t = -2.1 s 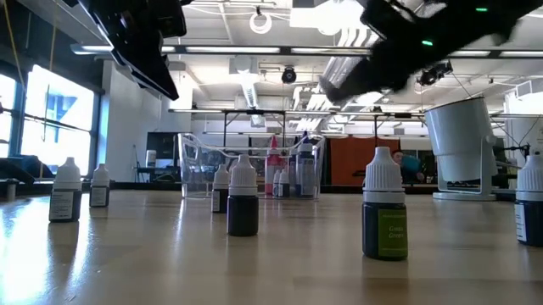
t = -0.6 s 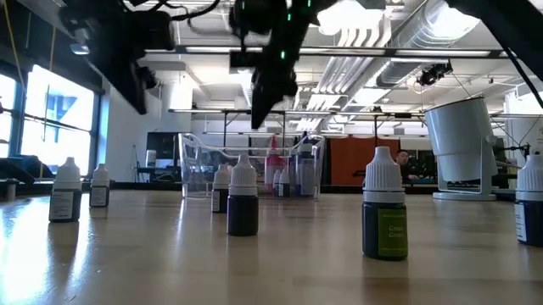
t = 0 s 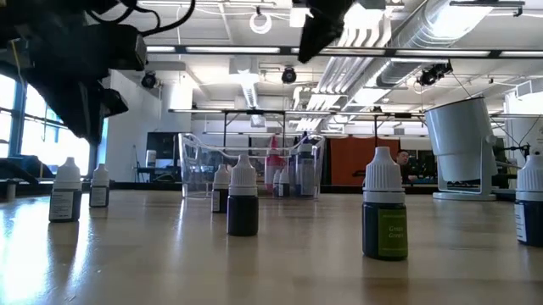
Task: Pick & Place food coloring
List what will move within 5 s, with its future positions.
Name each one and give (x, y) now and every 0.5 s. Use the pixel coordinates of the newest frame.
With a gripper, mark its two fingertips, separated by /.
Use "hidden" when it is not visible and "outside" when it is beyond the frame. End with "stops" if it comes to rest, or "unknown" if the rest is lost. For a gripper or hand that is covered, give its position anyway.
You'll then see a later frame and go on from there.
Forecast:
small white-capped dropper bottle: (99, 186) (101, 186) (102, 186) (112, 182) (143, 175) (189, 166) (234, 165) (269, 191) stops
clear plastic bin: (252, 167) (252, 167) (252, 167) (252, 167) (252, 167) (253, 167) (255, 167) (263, 167) (267, 168) stops
robot's left gripper: (93, 141)/(85, 136) (109, 166)/(104, 164) (102, 194)/(97, 195) (110, 196)/(106, 197) (180, 143)/(180, 143) (230, 121)/(231, 119) (234, 173)/(235, 173) (242, 177)/(244, 178) (244, 139)/(247, 136) (206, 65)/(208, 60) (170, 42)/(172, 39)
robot's right gripper: (298, 62)/(300, 63) (314, 56)/(317, 59) (329, 32)/(332, 37) (329, 33)/(332, 38) (329, 32)/(332, 37) (328, 28)/(330, 34) (328, 28)/(330, 34) (328, 28)/(330, 34) (334, 51)/(336, 55) (296, 67)/(294, 73) (235, 124)/(231, 131)

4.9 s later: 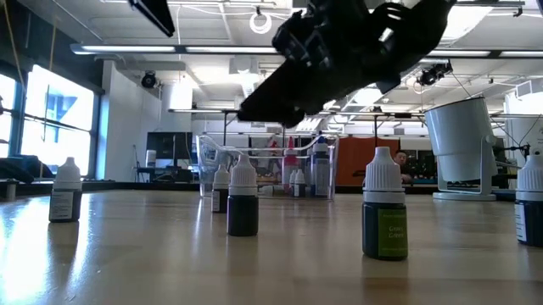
robot's left gripper: (173, 36)/(175, 33) (166, 66)/(167, 63) (177, 59)/(178, 53) (177, 59)/(178, 53) (178, 58)/(179, 52) (178, 58)/(179, 52) (184, 53)/(186, 46) (183, 54)/(184, 47) (169, 59)/(169, 51) (126, 90)/(114, 71) (106, 166)/(86, 159)
robot's right gripper: (241, 105)/(237, 113) (219, 177)/(220, 177) (205, 216)/(208, 214) (208, 80)/(210, 83) (256, 119)/(259, 120) (262, 157)/(264, 157) (254, 154)/(257, 154) (247, 181)/(250, 179) (257, 141)/(261, 139) (270, 47)/(274, 51) (275, 57)/(278, 61)

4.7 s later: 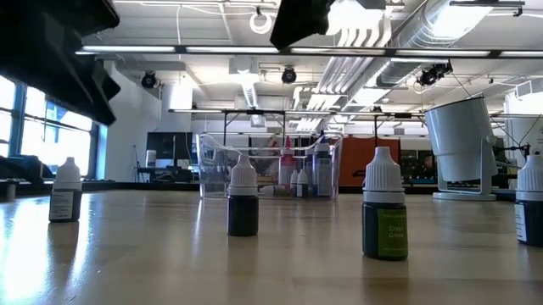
small white-capped dropper bottle: (65, 191) (67, 191) (70, 190) (73, 188) (133, 158) (202, 124) (240, 118) (232, 148) (218, 190) stops
robot's left gripper: (112, 115)/(93, 101) (96, 199)/(78, 195) (81, 215)/(60, 212) (81, 216)/(64, 216) (114, 194)/(106, 195) (214, 137)/(211, 139) (247, 127)/(247, 129) (239, 158)/(240, 158) (232, 170)/(233, 171) (193, 73)/(194, 71) (146, 45)/(144, 37)
robot's right gripper: (271, 42)/(275, 46) (282, 76)/(284, 78) (281, 82)/(284, 85) (279, 81)/(282, 84) (279, 81)/(282, 84) (279, 81)/(282, 84) (278, 81)/(282, 84) (278, 80)/(282, 84) (267, 70)/(271, 74) (277, 72)/(279, 77) (232, 21)/(222, 39)

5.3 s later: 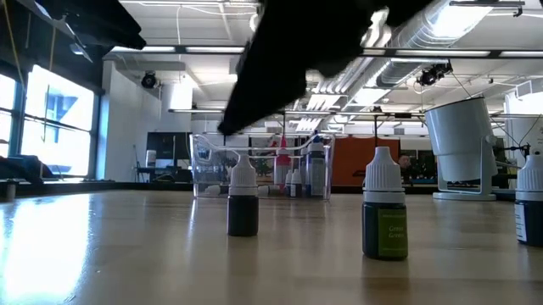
small white-capped dropper bottle: (243, 197) (247, 196) (234, 158) (228, 125) (251, 126) (239, 173) (223, 191) stops
robot's left gripper: (145, 43)/(141, 32) (143, 46)/(138, 35) (143, 45)/(139, 34) (143, 45)/(139, 34) (145, 46)/(141, 36) (145, 46)/(141, 35) (68, 14)/outside outside outside outside outside
robot's right gripper: (226, 107)/(218, 120) (218, 184)/(211, 188) (212, 215)/(209, 218) (193, 115)/(193, 117) (237, 142)/(239, 142) (250, 160)/(254, 159) (254, 56)/(255, 60) (301, 6)/(296, 15) outside/(299, 8) stops

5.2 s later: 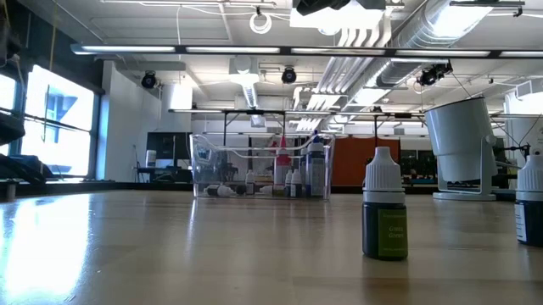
robot's left gripper: outside outside outside (178, 134)/(174, 137) (254, 120)/(254, 121) (244, 158)/(247, 158) (244, 162)/(249, 162) (250, 157)/(254, 157) stops
robot's right gripper: (304, 1)/(299, 9) (304, 1)/(299, 9) (304, 1)/(299, 9) (303, 1)/(298, 9) (389, 54)/(384, 60) (381, 45)/(375, 50) (426, 92)/(409, 99) (540, 136)/(501, 146) outside outside outside

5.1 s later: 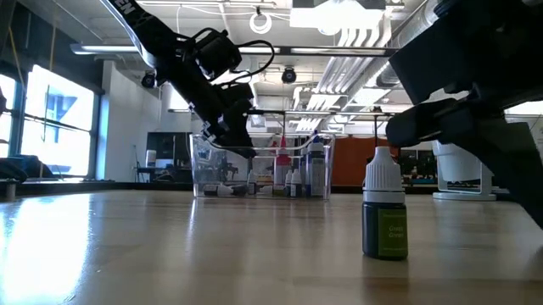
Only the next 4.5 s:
small white-capped dropper bottle: hidden (433, 171) (349, 137) (319, 126) (284, 137) hidden hidden hidden hidden hidden
robot's left gripper: (250, 157)/(255, 156) (255, 146)/(260, 145) (269, 100)/(268, 91) (254, 109)/(256, 101) (178, 100)/(184, 97) (182, 71)/(186, 67) (186, 69)/(190, 64) stops
robot's right gripper: outside (511, 213)/(484, 213) (339, 141)/(332, 137) (327, 130)/(324, 128) (274, 134)/(272, 133) (262, 176)/(262, 174) (264, 183)/(264, 180) (261, 80)/(259, 82) (355, 20)/(310, 35) (365, 60)/(324, 81)

